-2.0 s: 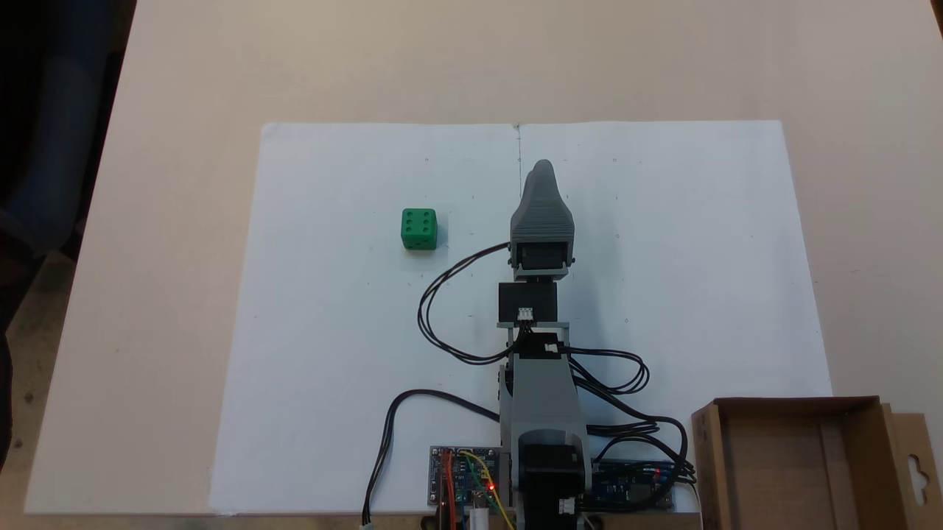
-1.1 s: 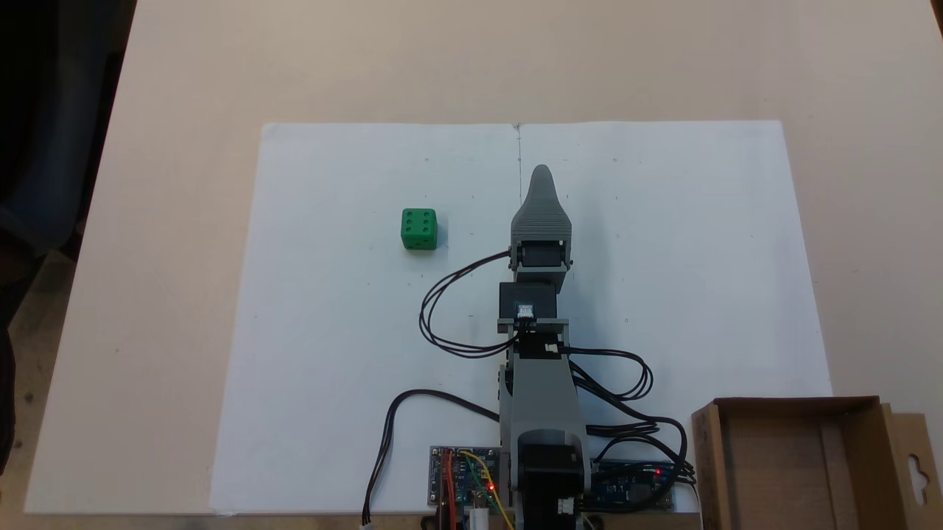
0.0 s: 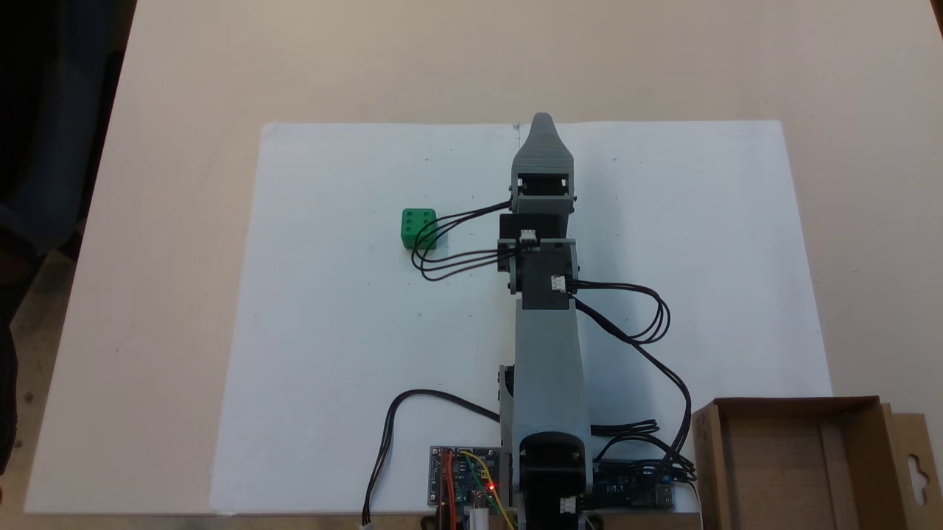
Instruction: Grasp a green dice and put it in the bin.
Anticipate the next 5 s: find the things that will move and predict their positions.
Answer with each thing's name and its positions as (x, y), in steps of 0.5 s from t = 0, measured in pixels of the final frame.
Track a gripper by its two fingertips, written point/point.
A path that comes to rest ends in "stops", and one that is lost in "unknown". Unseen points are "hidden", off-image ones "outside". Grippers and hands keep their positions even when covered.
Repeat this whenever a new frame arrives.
gripper: (543, 68)/(538, 105) outside/(493, 47) (406, 135)/(445, 174) (397, 126)/(438, 163) (360, 162)/(407, 188) (352, 170)/(399, 191) (334, 166)/(382, 182) (337, 168)/(384, 183) (342, 178)/(387, 193) (343, 181)/(388, 195) (350, 182)/(386, 194)

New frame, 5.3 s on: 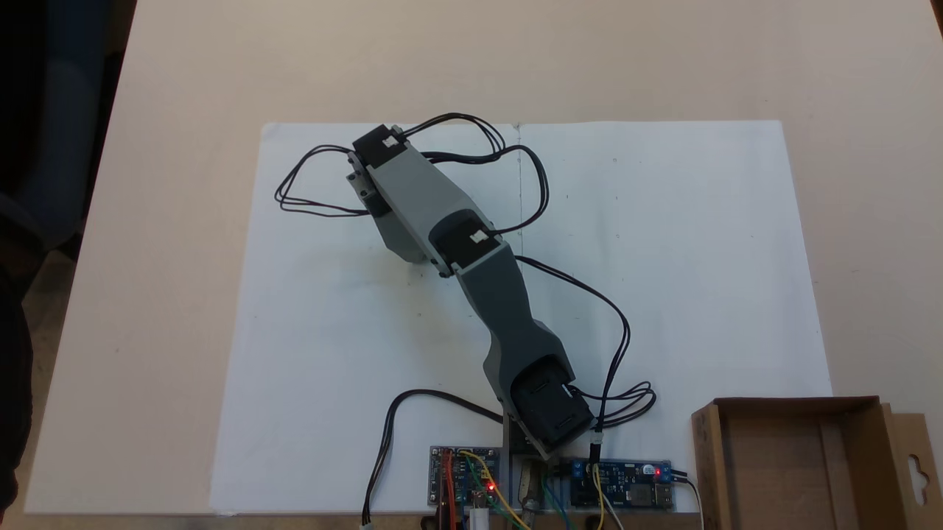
gripper: (350, 188)/(385, 199) (354, 188)/(385, 197) (359, 184)/(390, 195) (368, 184)/(390, 192) (556, 66)/(569, 89) (858, 178)/(833, 202) outside/(935, 397) outside/(923, 463) outside/(922, 462) outside outside/(761, 50)

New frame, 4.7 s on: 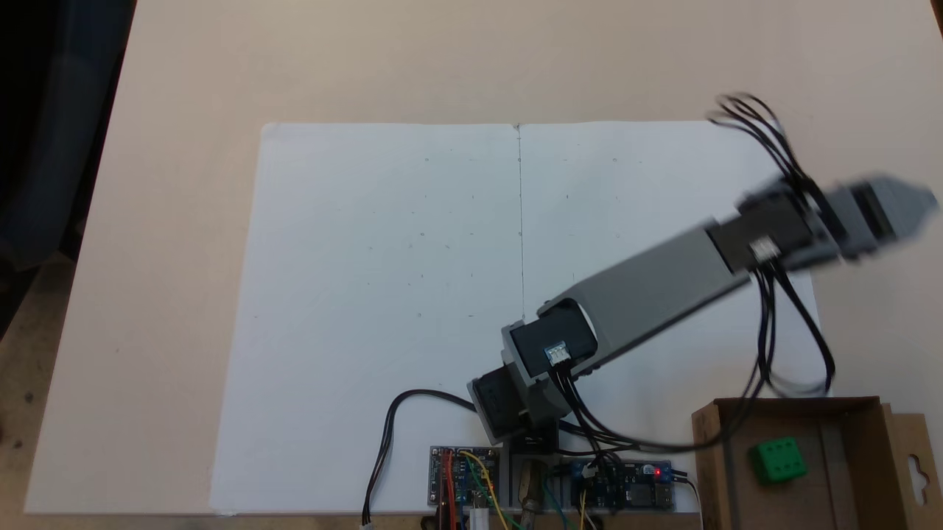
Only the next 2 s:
gripper: outside (653, 15)/(641, 74) (554, 91)/(551, 134) (548, 147)/(545, 181) (549, 168)/(545, 192)

